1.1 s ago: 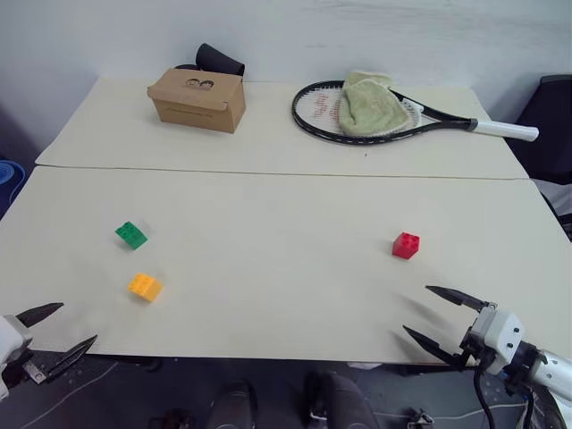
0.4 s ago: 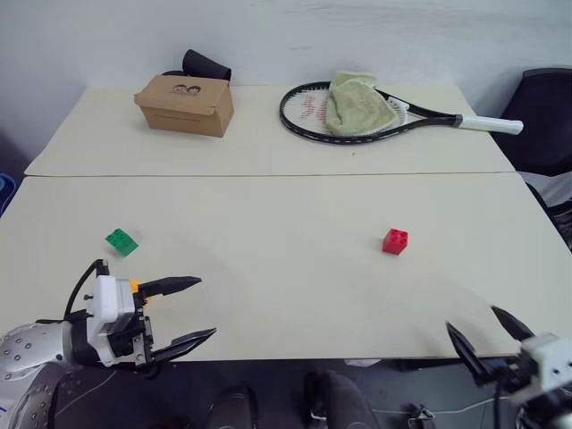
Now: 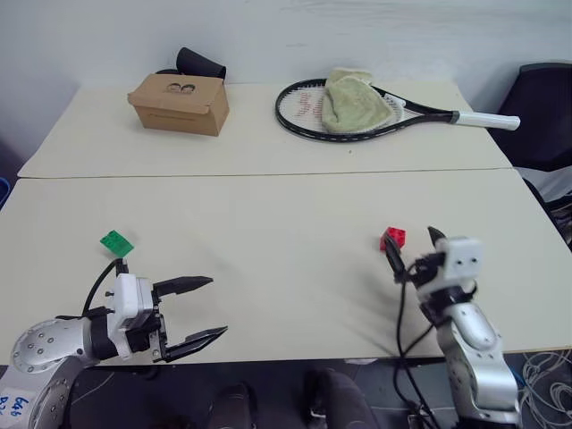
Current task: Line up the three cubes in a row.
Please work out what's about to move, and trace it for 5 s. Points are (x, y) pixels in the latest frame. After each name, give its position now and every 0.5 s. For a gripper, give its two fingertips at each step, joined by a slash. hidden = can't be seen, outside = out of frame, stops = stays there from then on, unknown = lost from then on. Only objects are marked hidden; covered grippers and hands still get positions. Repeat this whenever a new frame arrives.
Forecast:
red cube: (392, 240) (393, 240) (340, 231) (327, 263) (325, 269) (327, 270) stops
green cube: (117, 244) (116, 244) (114, 244) (115, 243) (116, 243) (119, 240) (120, 237) (120, 237) (163, 240) (278, 274) (280, 268)
left gripper: (214, 280)/(228, 327) (214, 282)/(230, 328) (218, 276)/(236, 322) (211, 281)/(231, 328) (119, 301)/(140, 331) (8, 307)/(35, 318) (61, 236)/(98, 250) (113, 226)/(137, 240) (157, 232)/(170, 247) (277, 261)/(282, 284) (279, 256)/(283, 279)
right gripper: (384, 233)/(428, 227) (376, 229)/(409, 230) (324, 237)/(337, 217) (316, 272)/(316, 251) (329, 280)/(329, 246) (348, 276)/(354, 231) (345, 274)/(355, 227) (351, 278)/(365, 232) (365, 290)/(378, 244) (398, 320)/(403, 268) (387, 321)/(392, 269)

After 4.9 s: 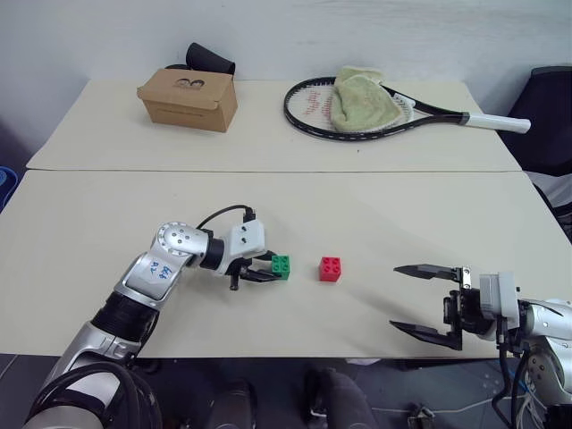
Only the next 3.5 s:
yellow cube: hidden hidden (135, 292) (137, 291) (131, 296) (161, 284) (210, 271) (234, 267)
left gripper: (278, 256)/(282, 276) (248, 245)/(253, 276) (119, 280)/(143, 304) (34, 336)/(74, 343) (119, 283)/(147, 291) (158, 273)/(173, 286) (218, 260)/(218, 281) (242, 256)/(242, 276)
right gripper: (389, 322)/(393, 269) (376, 317)/(381, 266) (355, 309)/(358, 257) (340, 305)/(342, 253) (338, 305)/(339, 252) (345, 308)/(349, 257) (357, 311)/(363, 260) (362, 314)/(371, 263)

